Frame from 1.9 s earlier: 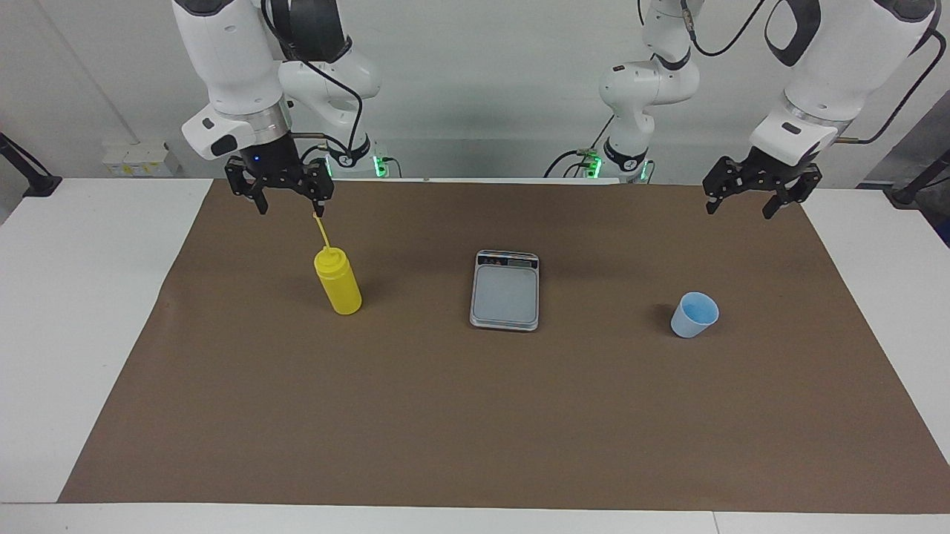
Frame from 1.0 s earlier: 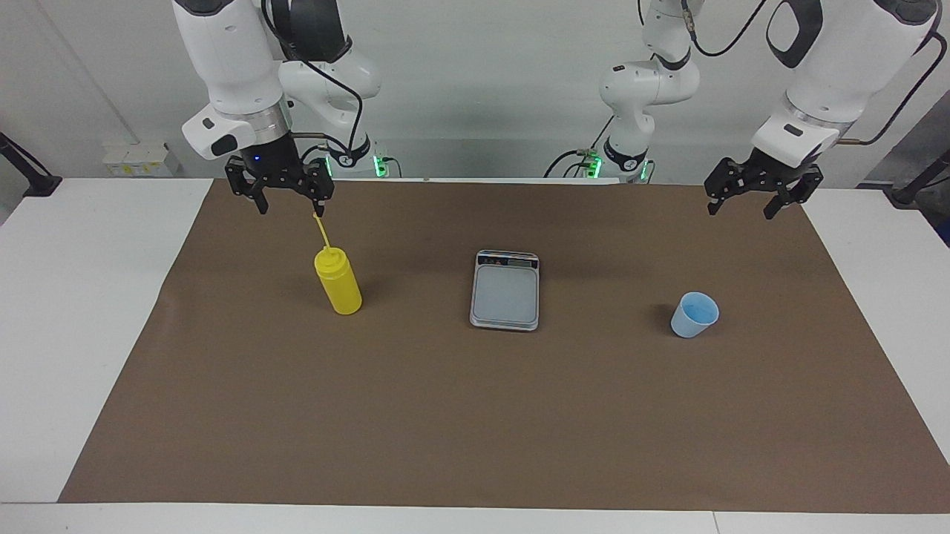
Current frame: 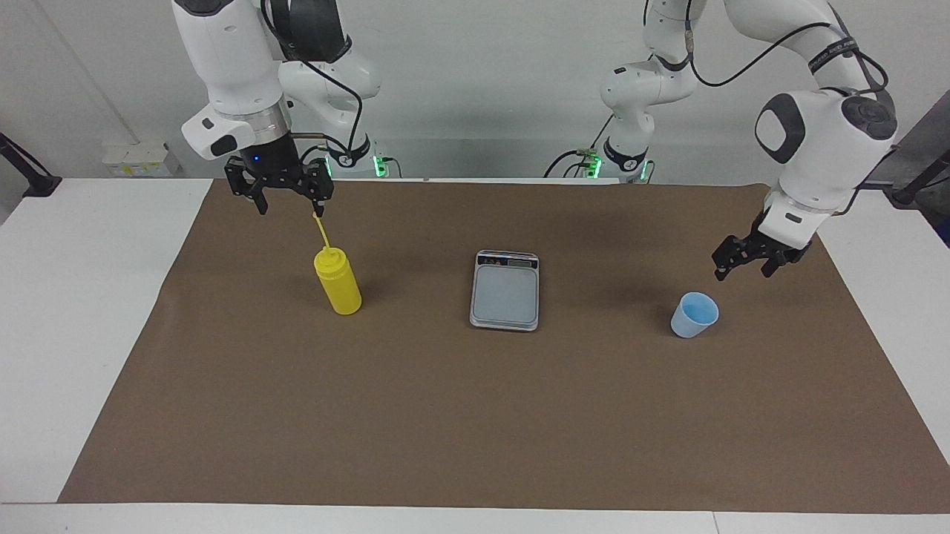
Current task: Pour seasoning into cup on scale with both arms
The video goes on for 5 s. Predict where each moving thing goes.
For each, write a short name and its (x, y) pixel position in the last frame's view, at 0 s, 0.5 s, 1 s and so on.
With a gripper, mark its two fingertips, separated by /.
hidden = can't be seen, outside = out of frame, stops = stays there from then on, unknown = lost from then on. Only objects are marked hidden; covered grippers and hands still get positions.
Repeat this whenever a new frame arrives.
blue plastic cup: (695, 314) (695, 314) (695, 314) (696, 313) (705, 293) (664, 270) (561, 271) (515, 274) (512, 281) stops
robot's left gripper: (725, 274)/(768, 270) (708, 299)/(746, 291) (694, 314)/(728, 305) (705, 313)/(710, 312) (724, 298)/(726, 298) (681, 271)/(682, 271) (571, 274)/(573, 274) (527, 277)/(529, 277) (520, 286)/(527, 286) (528, 289)/(569, 285) (610, 286)/(656, 283)

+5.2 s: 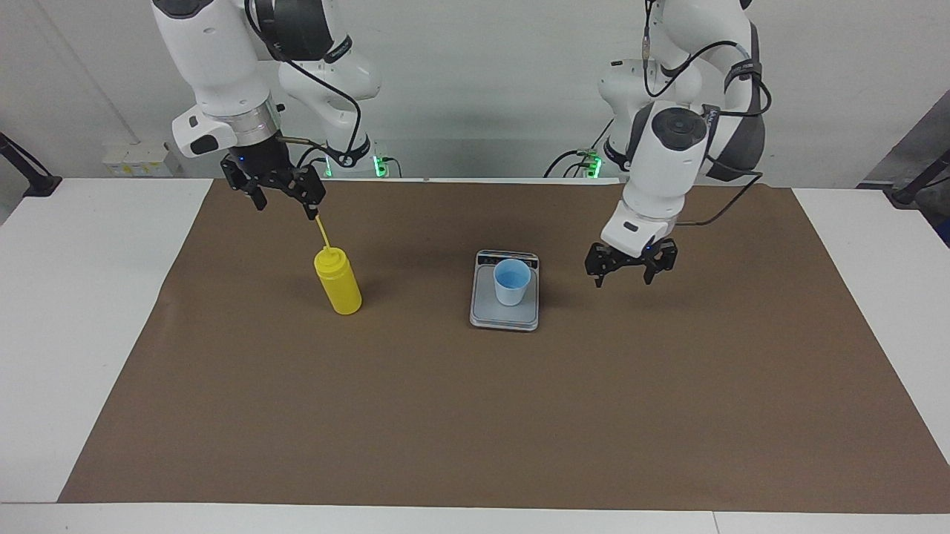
yellow squeeze bottle: (337, 280) (337, 280) (337, 280) (338, 280) (353, 288) (379, 297) (405, 299) (422, 297) (437, 292) (455, 284) (463, 277)
robot's left gripper: (636, 283)/(683, 281) (699, 255)/(750, 255) (721, 210)/(775, 210) stops
robot's right gripper: (273, 208)/(310, 223) (286, 241)/(302, 269) (303, 269)/(307, 304) (330, 264)/(333, 299) (358, 271)/(361, 295) (391, 291)/(391, 313) (418, 289)/(421, 309) (436, 289)/(446, 305) (440, 287)/(457, 300) (454, 285)/(475, 296) (463, 279)/(484, 289)

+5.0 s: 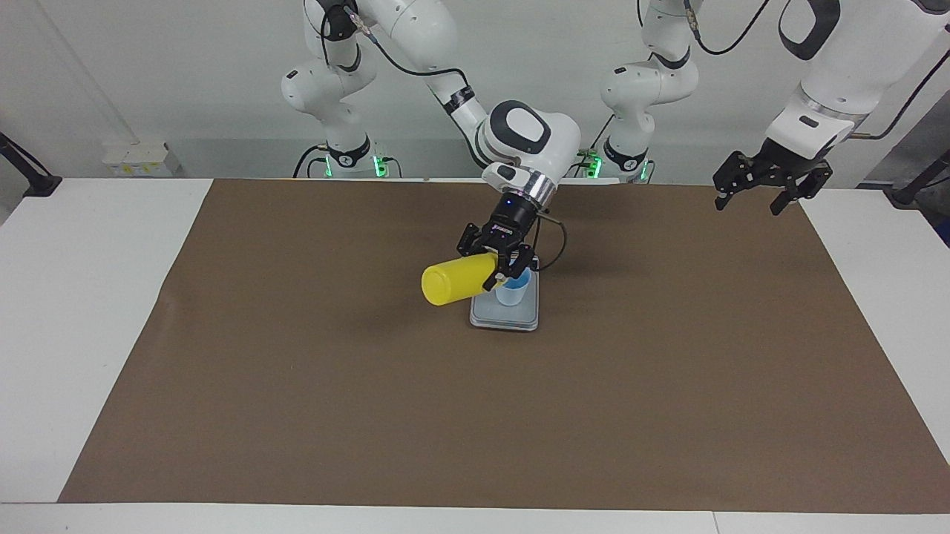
yellow squeeze bottle: (463, 277) (466, 277) (466, 277) (451, 281) (416, 282) (390, 293) (348, 300) (331, 288) stops
robot's right gripper: (462, 280)/(484, 290) (462, 282)/(485, 291) (463, 283)/(485, 291) (456, 285)/(475, 293) (421, 280)/(425, 295) (380, 294)/(377, 315) (355, 295)/(351, 317) (340, 277)/(337, 298) (332, 265)/(332, 297) (287, 254)/(292, 285) (273, 241)/(306, 261)

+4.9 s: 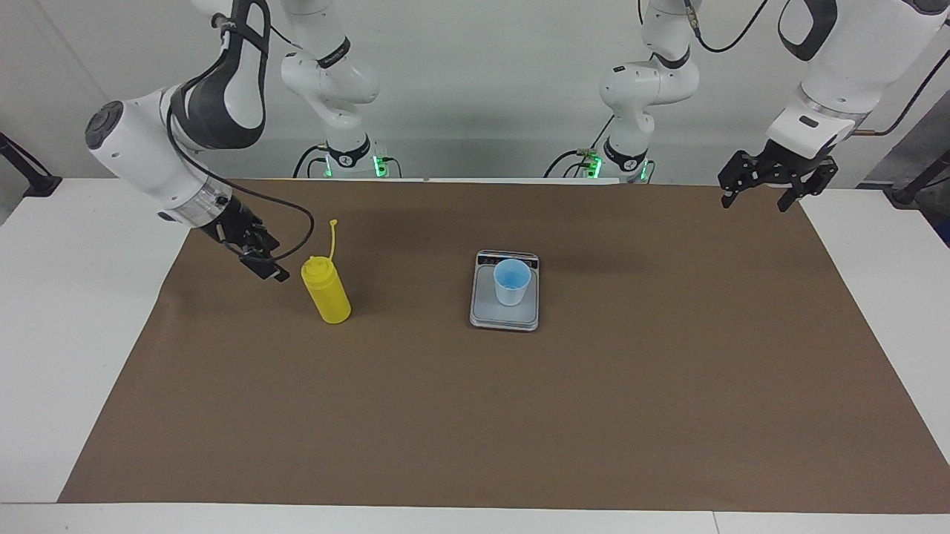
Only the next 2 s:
robot's right gripper: (271, 241)/(296, 263) (298, 238)/(340, 252) (271, 217)/(322, 227) (265, 211)/(316, 218) (269, 211)/(319, 218)

